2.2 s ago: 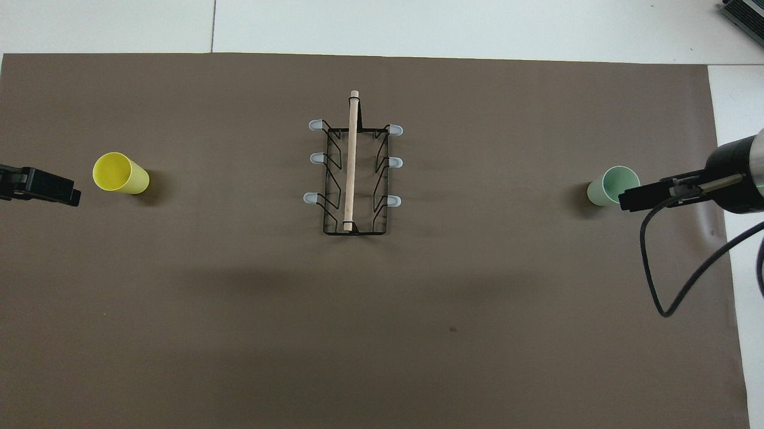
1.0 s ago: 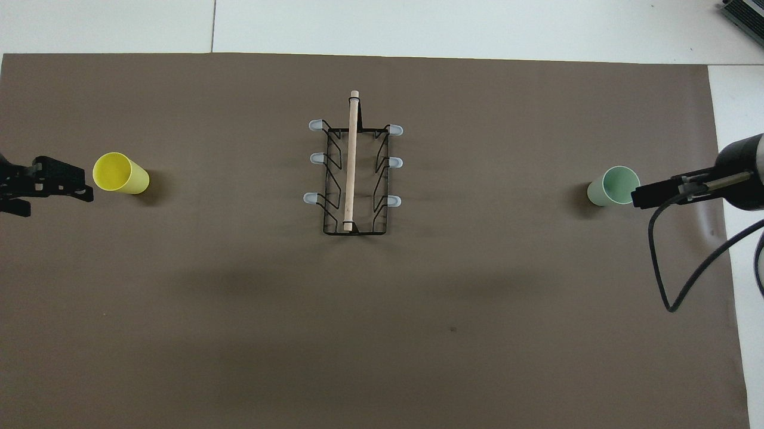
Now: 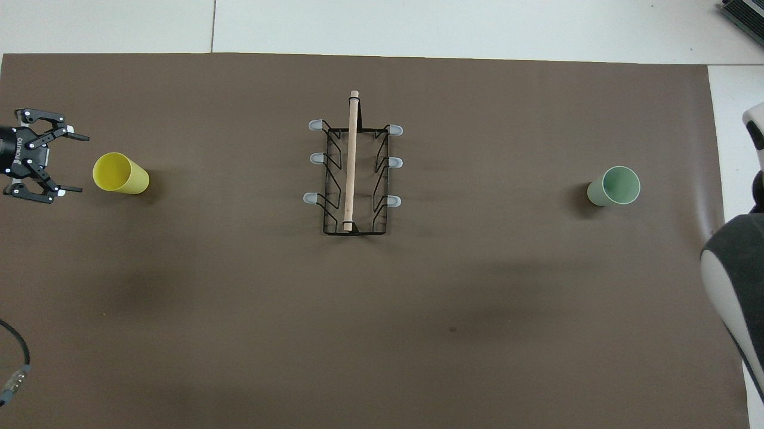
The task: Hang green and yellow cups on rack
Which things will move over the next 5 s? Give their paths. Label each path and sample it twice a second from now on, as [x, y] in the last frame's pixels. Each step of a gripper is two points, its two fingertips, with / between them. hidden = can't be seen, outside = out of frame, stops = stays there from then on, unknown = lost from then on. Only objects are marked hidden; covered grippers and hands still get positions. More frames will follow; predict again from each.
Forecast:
yellow cup: [121, 174] [121, 174] [121, 174] [123, 173] [135, 167] [129, 151] [113, 134] [120, 132] [171, 142] [223, 152] [277, 179]
robot's left gripper: [80, 140]/[75, 187] [82, 149]/[89, 190] [110, 169]/[122, 205] [124, 161]/[141, 197] [137, 155]/[150, 190] [127, 128]/[136, 157] [114, 108]/[117, 140] [120, 102]/[109, 133] [171, 104]/[147, 127] [236, 126]/[209, 141] [293, 154]/[265, 164]
robot's right gripper: outside/[745, 237] [745, 179]/[750, 239] [643, 156]/[662, 203] [593, 158]/[610, 199] [583, 165]/[595, 205] [587, 165]/[600, 204] [601, 168]/[615, 206] [608, 170]/[621, 200] [616, 168]/[624, 195] [611, 166]/[610, 196] [610, 173]/[599, 204]

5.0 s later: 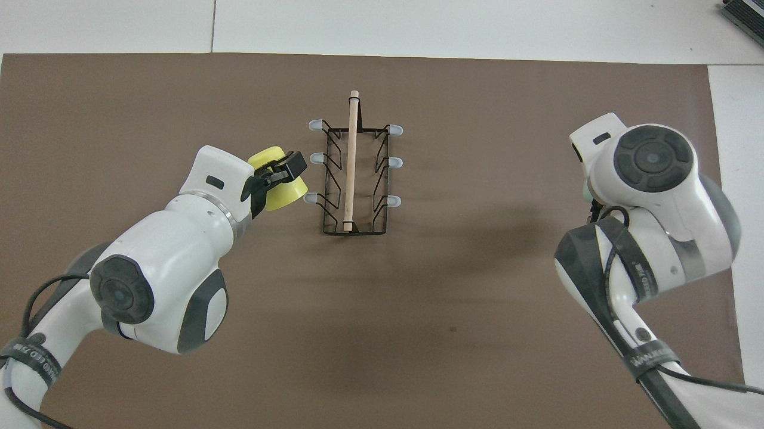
yellow cup: [277, 179] [291, 178] [313, 198] stops
green cup: [606, 187] [611, 188] [602, 167] [549, 159] [452, 178] [414, 192] [403, 187] [398, 183] [392, 181] [387, 181] [385, 189]
robot's left gripper: [293, 154]/[265, 164] [306, 154]/[280, 163] [325, 177]/[298, 185] [329, 190]/[292, 201] [325, 190]/[279, 203] [237, 178]/[187, 183] [119, 192]/[61, 187] [53, 183]/outside [46, 190]/outside [47, 198]/outside [46, 203]/outside
robot's right gripper: [610, 173]/[599, 204] [609, 174]/[591, 206] [596, 149]/[579, 184] [538, 138]/[517, 172] [443, 162]/[420, 193] [409, 175]/[387, 203] [401, 169]/[379, 197] [394, 164]/[373, 191] [391, 161]/[369, 187] [384, 162]/[361, 188] [384, 166]/[362, 191]

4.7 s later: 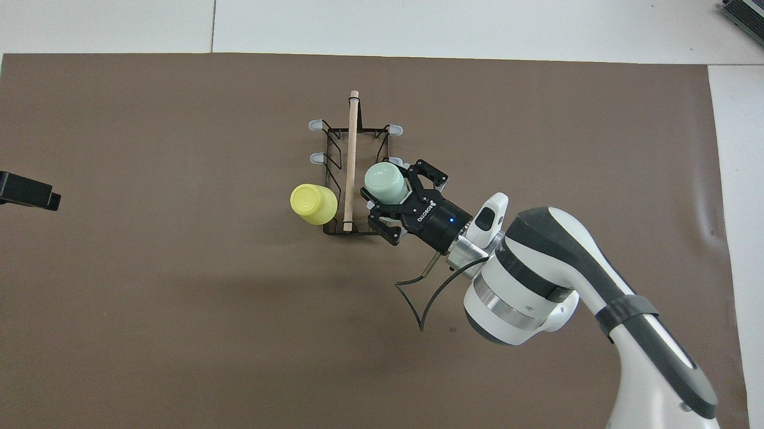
green cup: [386, 184] [385, 194] [384, 203] stops
robot's right gripper: [384, 164]/[362, 189] [380, 170]/[359, 196] [380, 184]/[362, 208] [384, 182]/[362, 211] [395, 173]/[365, 207] [405, 171]/[370, 207] [459, 120]/[429, 168] [494, 125]/[479, 179] [555, 159]/[543, 213] [616, 182]/[586, 221] [624, 205]/[581, 226]

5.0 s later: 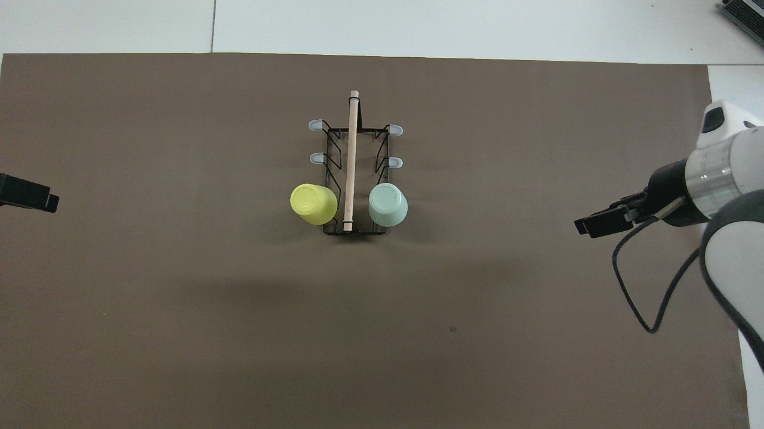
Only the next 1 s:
robot's right gripper: [625, 205]/[582, 225] [674, 184]/[624, 196] [679, 177]/[620, 180]

